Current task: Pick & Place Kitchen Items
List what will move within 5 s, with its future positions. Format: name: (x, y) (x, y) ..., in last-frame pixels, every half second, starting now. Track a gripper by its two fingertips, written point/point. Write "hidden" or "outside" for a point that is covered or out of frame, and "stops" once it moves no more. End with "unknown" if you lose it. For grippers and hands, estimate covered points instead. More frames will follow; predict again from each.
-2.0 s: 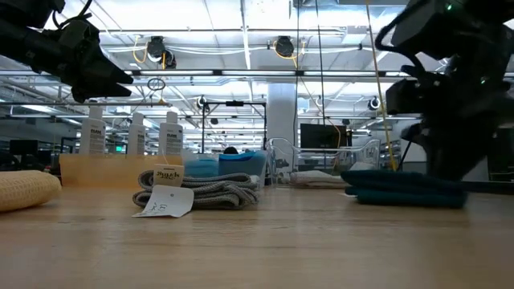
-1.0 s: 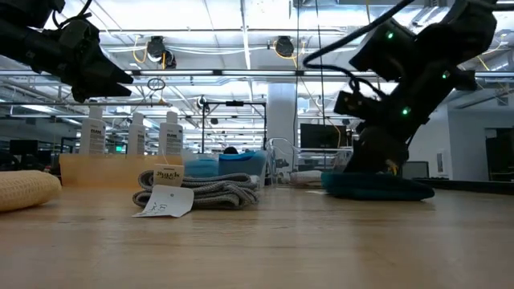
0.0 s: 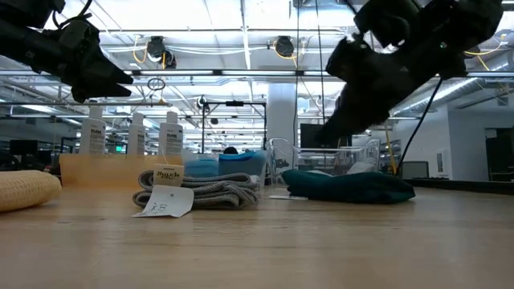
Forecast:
teal folded towel: (347, 186) (347, 186) (347, 186) (343, 187) (311, 187) (283, 186) (284, 180) (295, 167) (303, 138) (300, 115) (314, 119)
robot's right gripper: (317, 134)/(317, 134) (356, 157)/(366, 167) (379, 167)/(394, 180) (381, 174)/(395, 191) (358, 191)/(373, 211) (359, 219)/(369, 226) (350, 212)/(350, 212) (327, 142)/(327, 142) (318, 96)/(318, 96) (309, 79)/(309, 79) (321, 95)/(321, 95)

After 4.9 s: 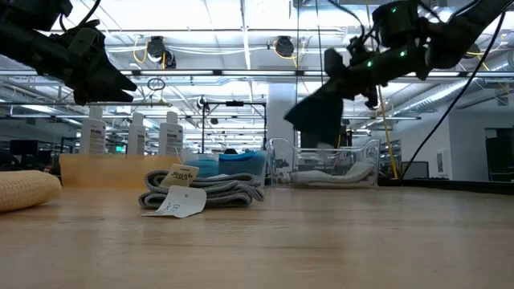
teal folded towel: (316, 116) (296, 137) (294, 158) (309, 157) (316, 160) (323, 163) (326, 165) (328, 167) stops
robot's right gripper: (321, 89)/(321, 89) (305, 113)/(305, 113) (303, 137)/(303, 137) (329, 136)/(329, 136) (348, 148)/(348, 148) (347, 147)/(351, 147) (327, 129)/(336, 132) (320, 127)/(320, 127) (328, 168)/(328, 168) (317, 127)/(317, 128) (303, 66)/(303, 66)

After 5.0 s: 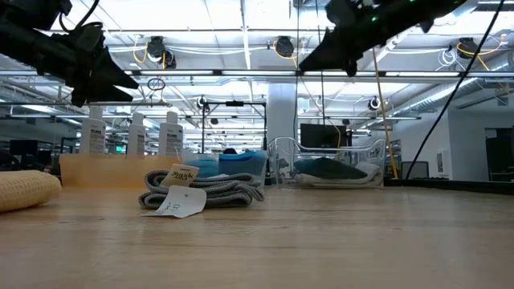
gray waffle towel with tags: (202, 189) (202, 189) (202, 189) (202, 189) (203, 189) (205, 188) (204, 185) (206, 161) (214, 119) (205, 107) (200, 100)
robot's left gripper: (134, 100)/(139, 88) (148, 103)/(147, 82) (157, 144)/(152, 127) (171, 173)/(171, 165) (174, 193)/(171, 182) (167, 199)/(161, 186) (161, 190)/(160, 188) (171, 146)/(171, 146) (195, 54)/(194, 54) (179, 35)/(178, 34) (181, 38)/(180, 37)
robot's right gripper: (303, 66)/(303, 66) (315, 39)/(315, 39) (315, 35)/(315, 35) (315, 35)/(315, 36) (313, 40)/(313, 40) (313, 40)/(313, 40) (313, 40)/(313, 40) (313, 40)/(313, 41) (314, 41)/(314, 41) (309, 37)/(309, 37) (285, 38)/(285, 46)

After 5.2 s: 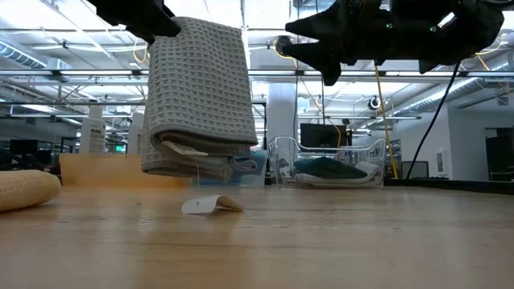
gray waffle towel with tags: (200, 100) (207, 87) (206, 90) (209, 94) (211, 97) (216, 100) (234, 99) (252, 98) (269, 97) (295, 98) (297, 118)
robot's left gripper: (181, 38)/(180, 37) (191, 23)/(190, 22) (191, 30)/(190, 29) (188, 35)/(187, 34) (190, 46)/(189, 45) (191, 42)/(190, 41) (192, 42)/(191, 41) (197, 37)/(195, 33) (196, 25)/(193, 20) stops
robot's right gripper: (285, 30)/(284, 48) (243, 27)/(239, 57) (248, 54)/(243, 82) (244, 37)/(241, 63) outside/(233, 16) (211, 18)/(211, 43) (216, 37)/(215, 53) (228, 53)/(228, 53) (266, 50)/(266, 51) (299, 57)/(299, 57) (309, 88)/(309, 88)

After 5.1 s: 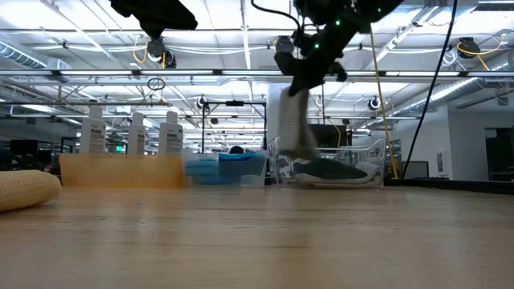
gray waffle towel with tags: (296, 124) (285, 130) (289, 139) (302, 146) (313, 151) (330, 158) (334, 160) stops
robot's left gripper: (196, 26)/(193, 21) (196, 26)/(193, 21) (195, 28)/(192, 23) (195, 28)/(192, 23) (194, 28)/(192, 23) (194, 29)/(192, 23) (194, 29)/(192, 24) (194, 29)/(192, 24) (194, 29)/(192, 24) (187, 20)/(183, 13) outside
robot's right gripper: (299, 90)/(299, 90) (281, 91)/(281, 91) (294, 101)/(294, 101) (320, 109)/(320, 109) (345, 119)/(345, 119) (363, 141)/(363, 141) (356, 143)/(360, 140) (338, 139)/(350, 132) (276, 113)/(285, 116) (258, 67)/(258, 80) (258, 64)/(259, 78)

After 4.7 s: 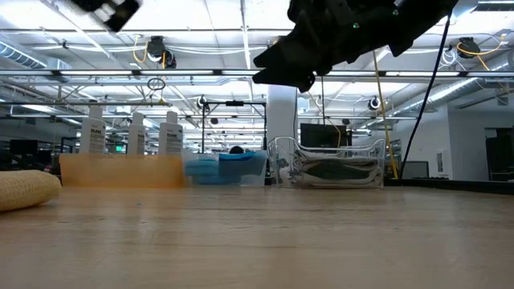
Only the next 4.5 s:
yellow folded towel: (24, 190) (24, 190) (45, 198) (159, 188) (159, 188) (159, 188) (155, 188) (155, 188) (211, 180) (219, 181)
robot's left gripper: outside outside outside (193, 175)/(193, 175) (196, 97)/(196, 97) (121, 133)/(121, 133) (111, 148)/(111, 148) (123, 136)/(123, 136) (153, 106)/(152, 105) (185, 182)/(184, 183)
robot's right gripper: (258, 64)/(258, 78) (257, 62)/(257, 76) (256, 61)/(257, 75) (258, 67)/(260, 83) (271, 97)/(277, 114) (256, 170)/(273, 191) (246, 178)/(261, 199) (254, 190)/(260, 197) (272, 162)/(272, 162) (270, 149)/(274, 152)

